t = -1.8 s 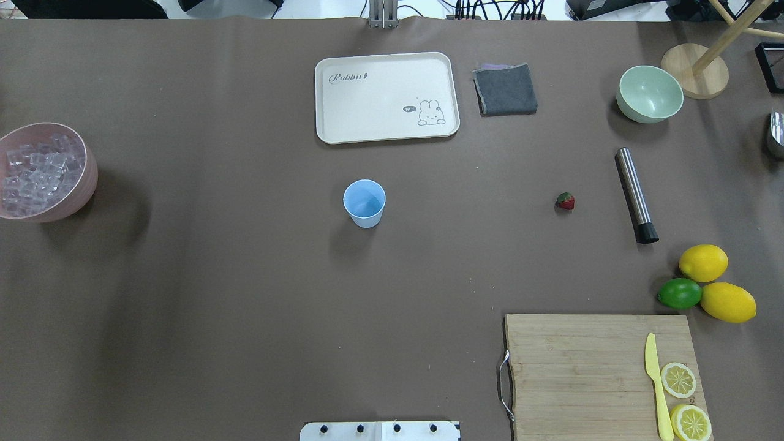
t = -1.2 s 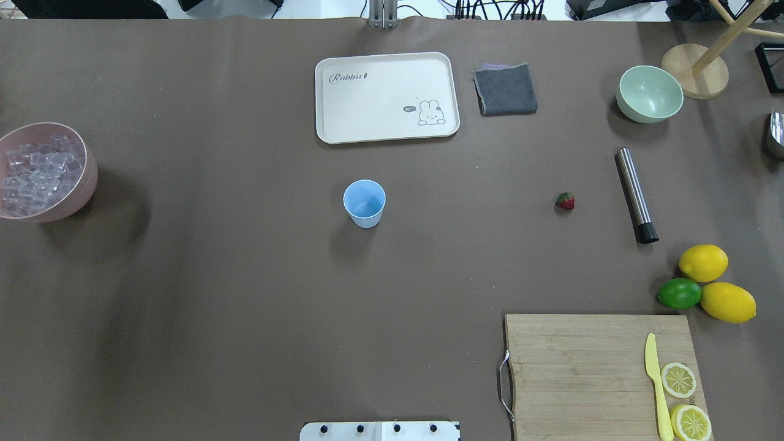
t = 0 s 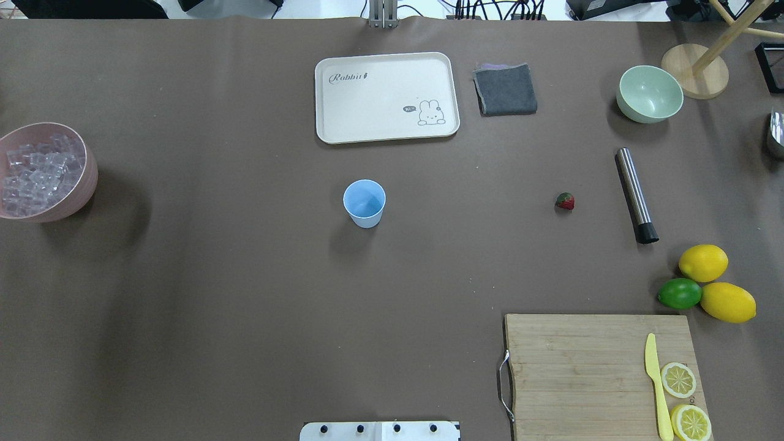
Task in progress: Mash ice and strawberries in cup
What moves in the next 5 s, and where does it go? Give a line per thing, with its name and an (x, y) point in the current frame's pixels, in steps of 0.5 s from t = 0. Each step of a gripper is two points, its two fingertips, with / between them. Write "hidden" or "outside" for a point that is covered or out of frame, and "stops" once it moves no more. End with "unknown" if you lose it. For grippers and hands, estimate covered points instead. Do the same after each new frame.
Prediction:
robot's left gripper: outside outside outside outside outside/(9, 138) (4, 136)/(42, 150) (31, 139)/(61, 148) (37, 147)/(66, 155) (39, 153)/(67, 162) stops

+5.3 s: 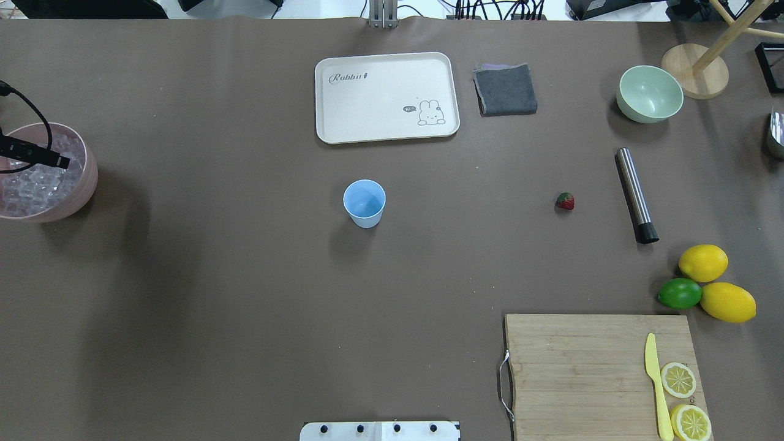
clear ice cube: (65, 163) (64, 163) (64, 163) (64, 163) (53, 153) (29, 121) (44, 86) (198, 115) (330, 145) (356, 180) (365, 198)
robot's left gripper: (42, 156)/(68, 164) (43, 158)/(68, 164) (48, 160)/(65, 164) (51, 160)/(64, 164) (49, 158)/(60, 161) (9, 123)/(20, 125) (28, 68)/(39, 68) (208, 85)/(219, 83) (320, 146)/(332, 146) (348, 181)/(360, 182) (357, 195)/(369, 196)

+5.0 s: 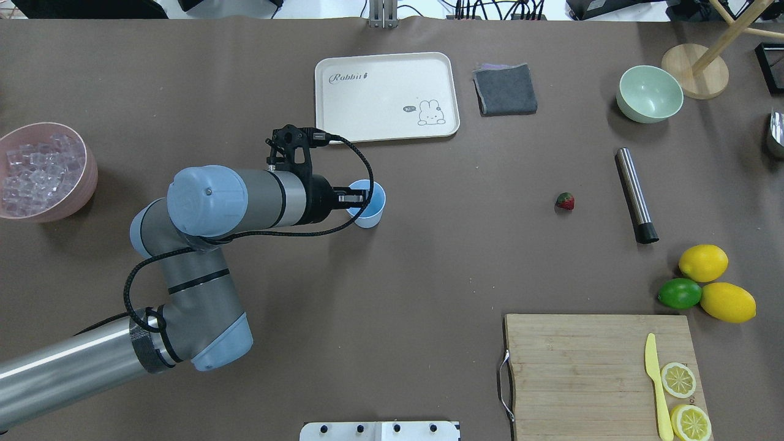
robot's left gripper: (357, 195)/(369, 196) (357, 194)/(370, 195) (338, 183)/(379, 184) (242, 142)/(290, 143) (75, 114)/(125, 128) outside/(45, 158) outside/(18, 157) outside/(30, 156) outside/(43, 161) (12, 168)/(59, 166) (22, 177)/(58, 176)

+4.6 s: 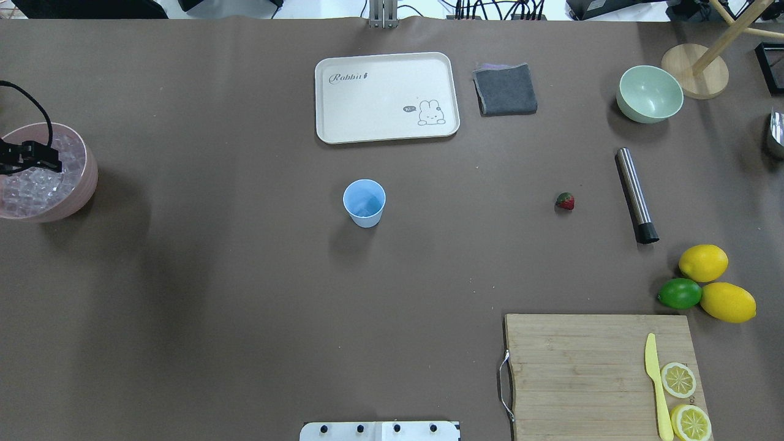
clear ice cube: (53, 191) (53, 191) (53, 191) (50, 194) (46, 197) (44, 200) (40, 197) (30, 181) (54, 124) (151, 134) (283, 176)
robot's left gripper: (13, 170)/(59, 167) (26, 179)/(58, 178) (35, 185)/(63, 185) (33, 188)/(59, 188) (32, 191)/(55, 191) (32, 191)/(52, 192) (35, 190)/(48, 191) (20, 172)/(34, 173) (20, 121)/(34, 122) (184, 97)/(196, 96) (319, 159)/(331, 159)

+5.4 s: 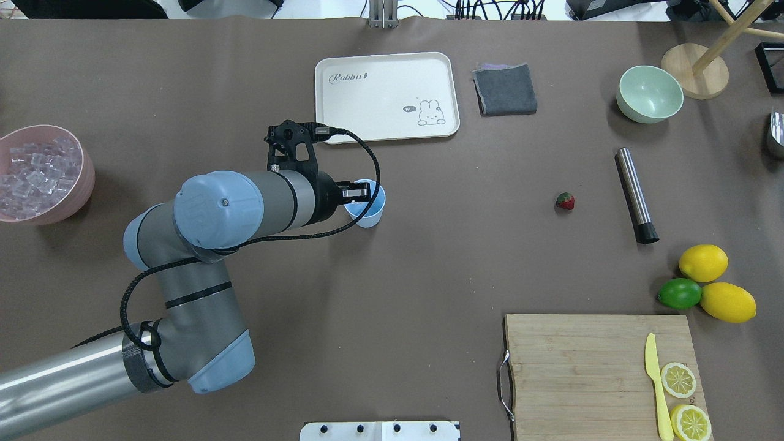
robot's left gripper: (353, 187)/(365, 187) (355, 183)/(367, 182) (359, 181)/(379, 180) (312, 151)/(360, 146) (175, 112)/(228, 104) (17, 119)/(75, 100) outside/(42, 101) outside/(33, 115) outside/(30, 131) (1, 175)/(37, 139) (17, 170)/(49, 135)

